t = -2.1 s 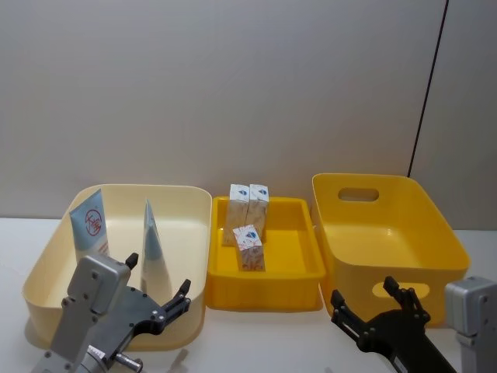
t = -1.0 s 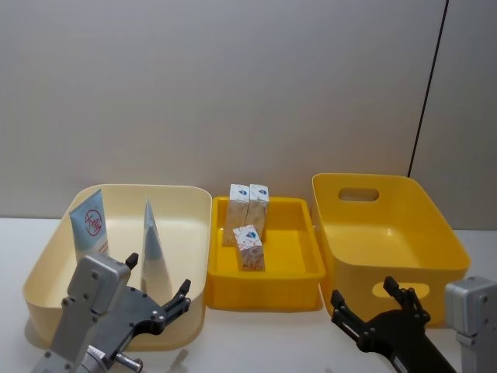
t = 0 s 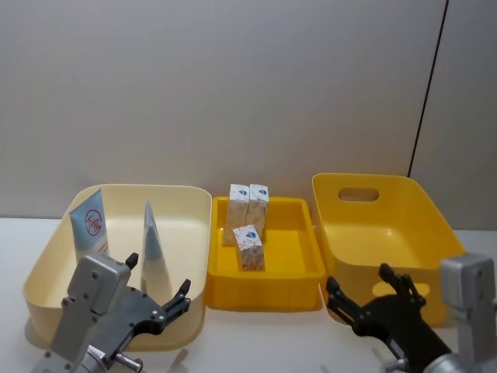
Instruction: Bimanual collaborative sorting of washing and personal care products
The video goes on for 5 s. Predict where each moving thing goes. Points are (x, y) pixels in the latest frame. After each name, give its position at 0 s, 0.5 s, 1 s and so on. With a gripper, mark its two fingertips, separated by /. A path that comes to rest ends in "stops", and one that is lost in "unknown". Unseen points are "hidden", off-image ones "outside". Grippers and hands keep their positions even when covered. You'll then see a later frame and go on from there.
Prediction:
white tissue pack with orange pattern: (250, 256) (250, 256) (250, 256) (250, 256) (250, 256) (250, 256) (250, 256) (250, 256) (252, 256) (252, 256) (288, 220)
robot's right gripper: (330, 281)/(382, 266) (302, 252)/(352, 232) (269, 236)/(317, 215) (246, 232)/(291, 211) (240, 241)/(284, 221) (234, 246)/(277, 227) (233, 254)/(275, 237) (230, 255)/(272, 239) (236, 251)/(262, 241) (240, 249)/(257, 242) (242, 226)/(260, 219)

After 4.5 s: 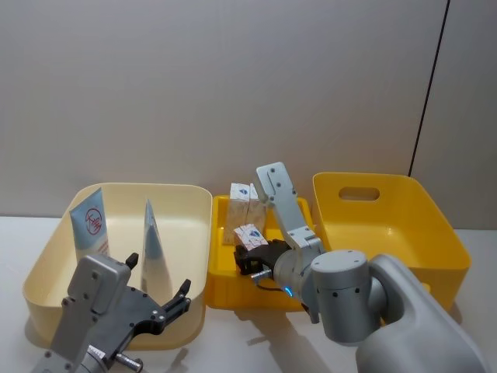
white tissue pack with orange pattern: (252, 256) (288, 220) (324, 185) (360, 149) (386, 175) (372, 216) (358, 250) (355, 249) stops
robot's left gripper: (135, 254)/(185, 281) (135, 254)/(185, 281) (135, 254)/(185, 281) (135, 254)/(185, 281) (135, 254)/(185, 281) (135, 254)/(185, 281) (135, 254)/(185, 281) (136, 249)/(186, 276) (142, 233)/(191, 260) (134, 226)/(182, 249) (132, 220)/(179, 239)
robot's right gripper: (240, 249)/(257, 242) (242, 226)/(260, 219) (267, 173)/(286, 166) (347, 135)/(368, 129) (381, 159)/(401, 153) (362, 187)/(380, 181) (344, 198)/(380, 187) (339, 201)/(380, 190) stops

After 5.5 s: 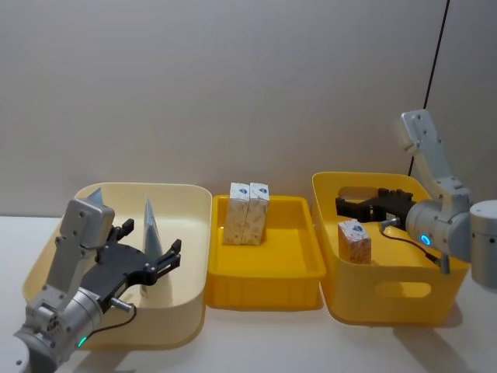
blue and white lotion tube: (155, 256) (155, 256) (155, 256) (154, 255) (151, 254) (151, 254) (151, 254) (147, 243) (153, 200) (164, 150) (179, 116)
robot's left gripper: (131, 220)/(177, 241) (132, 221)/(176, 243) (134, 220)/(177, 242) (140, 222)/(172, 239) (149, 227)/(162, 234) (150, 228)/(160, 233) (150, 228)/(160, 234) (149, 215)/(159, 220) (152, 171)/(163, 177) (161, 116)/(173, 123) (175, 86)/(187, 93)
robot's right gripper: (338, 202)/(379, 191) (338, 202)/(379, 191) (338, 202)/(379, 191) (338, 202)/(379, 191) (338, 202)/(379, 191) (338, 202)/(379, 191) (338, 202)/(379, 191) (338, 202)/(379, 191) (338, 202)/(379, 191) (334, 196)/(375, 183) (313, 183)/(352, 165)

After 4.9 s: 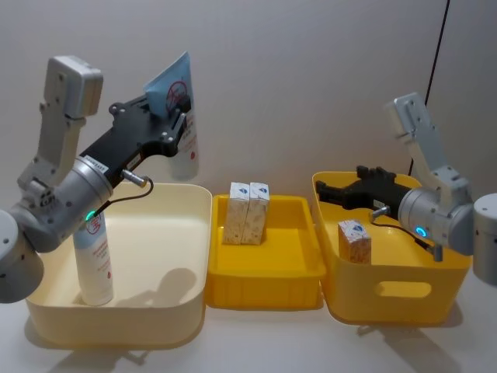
blue and white lotion tube: (177, 117) (188, 112) (199, 109) (205, 108) (211, 106) (216, 108) (226, 109) (232, 111) stops
robot's left gripper: (173, 89)/(185, 95) (184, 82)/(196, 89) (197, 80)/(209, 87) (206, 78)/(218, 86) (209, 77)/(221, 85) (215, 79)/(227, 86) (226, 80)/(238, 88) (234, 83)/(246, 91) stops
robot's right gripper: (318, 185)/(358, 168) (292, 176)/(329, 155) (268, 177)/(302, 151) (238, 174)/(271, 145) (222, 176)/(253, 145) (221, 163)/(253, 134) (212, 157)/(245, 127) (204, 141)/(238, 113) (204, 133)/(230, 111) (205, 130)/(228, 111) (206, 128)/(226, 112)

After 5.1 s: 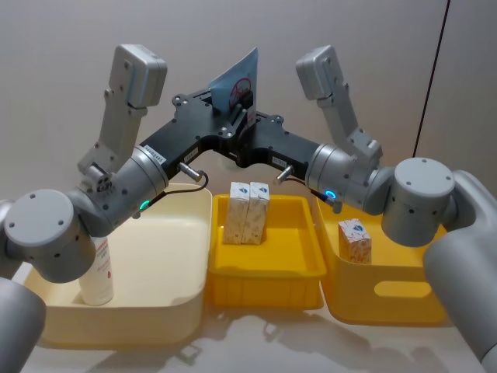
blue and white lotion tube: (235, 113) (235, 113) (241, 110) (256, 104) (308, 91) (347, 94) (386, 97) (398, 118) (392, 150) (394, 169) (386, 198)
robot's left gripper: (238, 85)/(249, 93) (238, 85)/(249, 93) (233, 80)/(258, 97) (222, 74)/(268, 104) stops
robot's right gripper: (207, 128)/(226, 112) (207, 127)/(226, 112) (207, 127)/(226, 112) (228, 120)/(247, 106) (284, 100)/(304, 88) (348, 88)/(371, 79) (376, 103)/(397, 96) (377, 134)/(397, 130) (370, 171)/(389, 169) (372, 181)/(392, 179) (367, 184)/(402, 182)

